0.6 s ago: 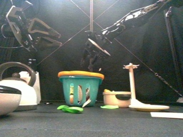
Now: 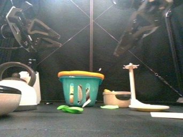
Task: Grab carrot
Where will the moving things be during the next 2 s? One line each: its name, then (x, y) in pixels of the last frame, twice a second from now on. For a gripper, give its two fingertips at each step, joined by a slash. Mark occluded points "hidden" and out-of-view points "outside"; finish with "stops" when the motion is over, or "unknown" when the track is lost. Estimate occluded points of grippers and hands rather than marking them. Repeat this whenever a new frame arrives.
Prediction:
green plastic toy: hidden hidden (182, 109) (181, 110) (178, 112)
right gripper: (115, 54)/(118, 56) (157, 73)/(164, 75) outside outside outside

